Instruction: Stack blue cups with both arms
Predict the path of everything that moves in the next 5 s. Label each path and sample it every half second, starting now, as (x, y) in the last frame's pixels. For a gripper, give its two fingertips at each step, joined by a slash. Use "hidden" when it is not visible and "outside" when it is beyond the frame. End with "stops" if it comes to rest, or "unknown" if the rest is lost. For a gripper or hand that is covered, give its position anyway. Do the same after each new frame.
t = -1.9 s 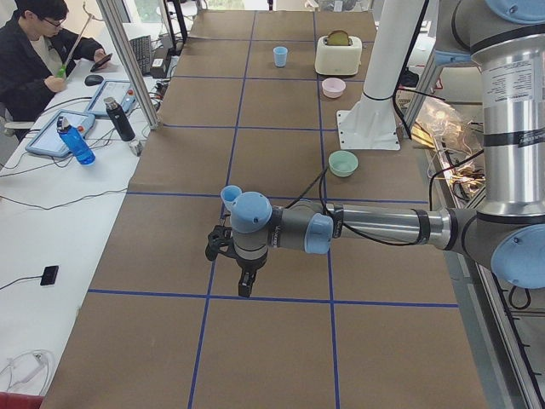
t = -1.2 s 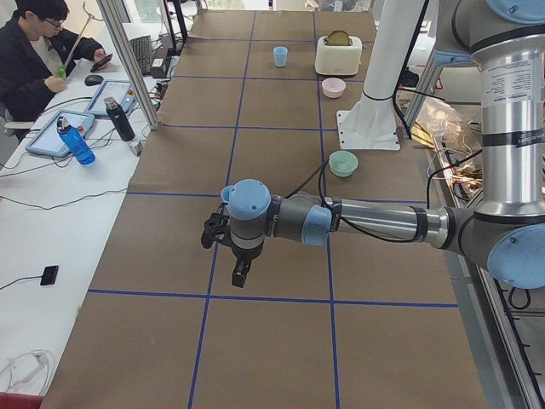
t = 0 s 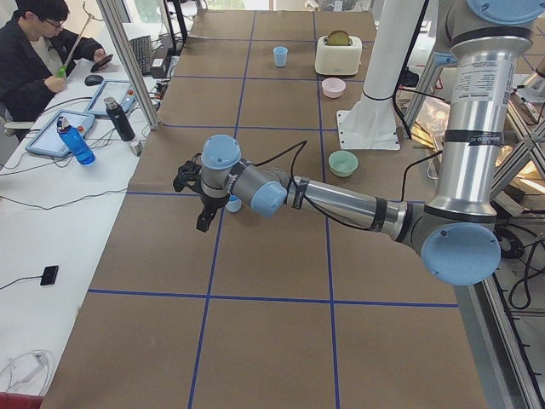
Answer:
light blue cup: (232, 199) (232, 199) (232, 199) (232, 198) (233, 180) (240, 147) (256, 122) (267, 118) (273, 121) stops
left gripper: (201, 231)/(208, 222) (210, 221)/(216, 213) (220, 211)/(224, 204) (225, 206)/(228, 199) (229, 186)/(231, 181) (237, 151)/(239, 147) (254, 127)/(255, 122) (265, 121)/(267, 118) (269, 123)/(271, 119) (262, 121)/(264, 117) (227, 145)/(225, 141)
right gripper: (271, 11)/(271, 8) (271, 11)/(271, 8) (271, 11)/(271, 8) (271, 11)/(271, 8) (271, 11)/(271, 8) (271, 11)/(271, 8) (271, 11)/(271, 8) (271, 11)/(271, 8) (267, 10)/(267, 7) (256, 8)/(256, 5) (257, 16)/(257, 12)

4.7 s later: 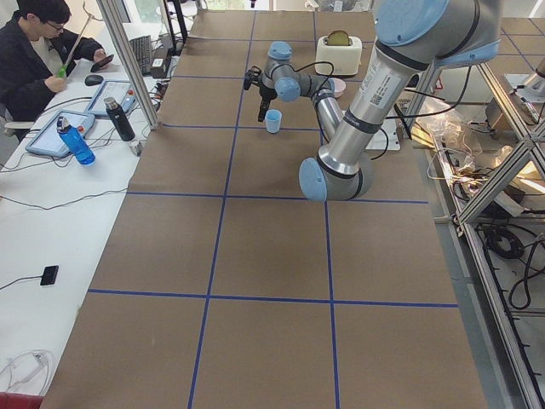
light blue cup: hidden (280, 56) (280, 56) (280, 56) (280, 56) (276, 54) (268, 53) (252, 60) (258, 83) (267, 98) (275, 110)
left gripper: (260, 121)/(262, 117) (211, 157)/(207, 152) (188, 184)/(180, 179) (179, 206)/(170, 202) (170, 228)/(160, 224) (180, 256)/(179, 252) (197, 282)/(203, 276) (228, 296)/(231, 287) (234, 300)/(237, 290) stops
right gripper: (253, 8)/(253, 4) (258, 19)/(259, 16) (265, 30)/(266, 27) (273, 41)/(273, 38) (280, 52)/(280, 48) (276, 49)/(276, 46) (267, 48)/(268, 45) (252, 54)/(253, 50) (260, 76)/(260, 73) (268, 91)/(268, 87) (276, 102)/(276, 99)

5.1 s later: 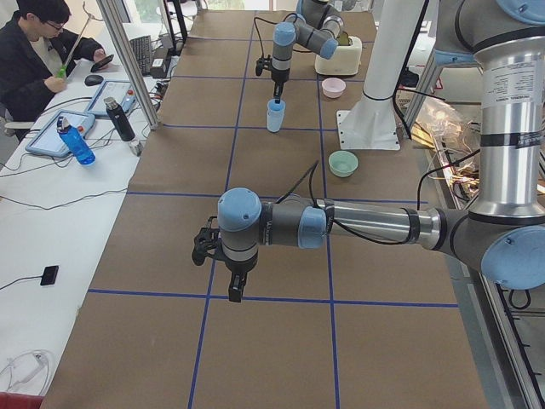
left gripper: (234, 302)/(238, 291) (234, 302)/(238, 291) (240, 307)/(243, 296) (246, 309)/(248, 298) stops
right gripper: (277, 104)/(277, 101) (277, 108)/(277, 103) (257, 89)/(257, 85) (237, 56)/(238, 52) (237, 26)/(237, 22) (258, 11)/(258, 8) (262, 11)/(262, 8) (267, 11)/(267, 8) stops

